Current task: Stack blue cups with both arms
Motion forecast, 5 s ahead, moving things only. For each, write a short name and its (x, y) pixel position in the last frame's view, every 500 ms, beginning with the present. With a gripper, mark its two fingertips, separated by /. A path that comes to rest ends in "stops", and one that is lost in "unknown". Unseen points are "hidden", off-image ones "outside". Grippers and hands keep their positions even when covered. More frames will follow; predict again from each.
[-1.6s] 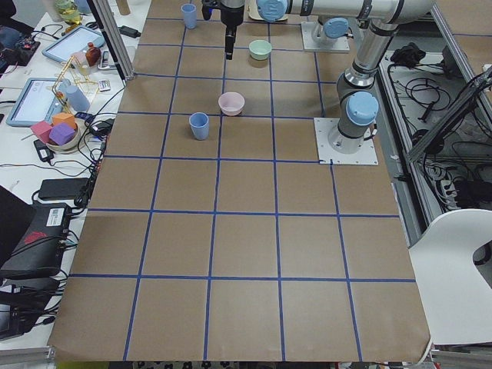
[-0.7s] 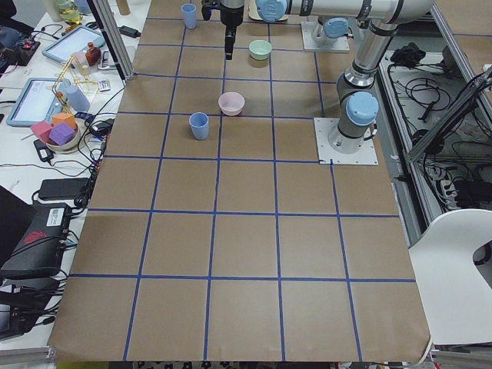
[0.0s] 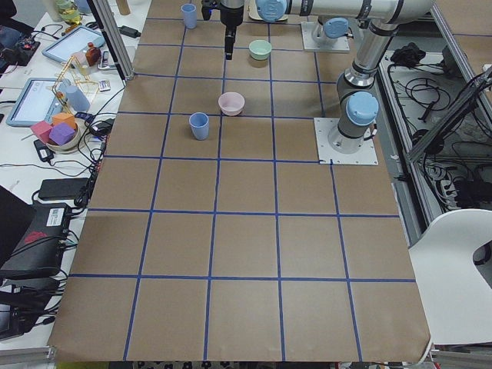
blue cup: (199, 126) (199, 126) (199, 126) (200, 126) (202, 127) (210, 105) (219, 83) (227, 62) (228, 64) stops
right gripper: (229, 59)/(229, 55) (216, 80)/(215, 76) (202, 102)/(201, 97) (197, 117)/(195, 112) (202, 123)/(201, 118) (210, 101)/(210, 97) (219, 78)/(218, 75) (227, 57)/(226, 54) (225, 55)/(224, 51) (222, 53)/(222, 49) (227, 54)/(226, 49)

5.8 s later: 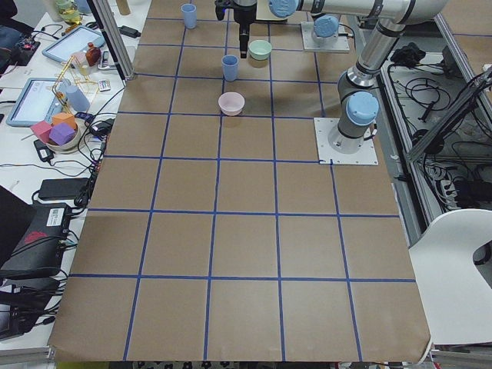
blue cup: (189, 16) (189, 16) (189, 16) (190, 16) (192, 17) (201, 22) (209, 28) (218, 36) (226, 44) (228, 49) (228, 54)
left gripper: outside (187, 5)/(187, 1) (191, 10)/(190, 7) (190, 10)/(190, 7) (192, 10)/(192, 8) (200, 15)/(200, 13) (209, 20)/(209, 18) (217, 28)/(217, 26) (225, 36)/(225, 33) (225, 40)/(225, 36) (224, 43)/(224, 38)

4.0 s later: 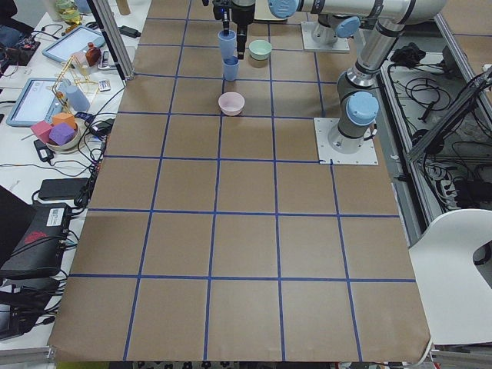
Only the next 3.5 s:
blue cup: (227, 45) (228, 50) (228, 55) (229, 59) stops

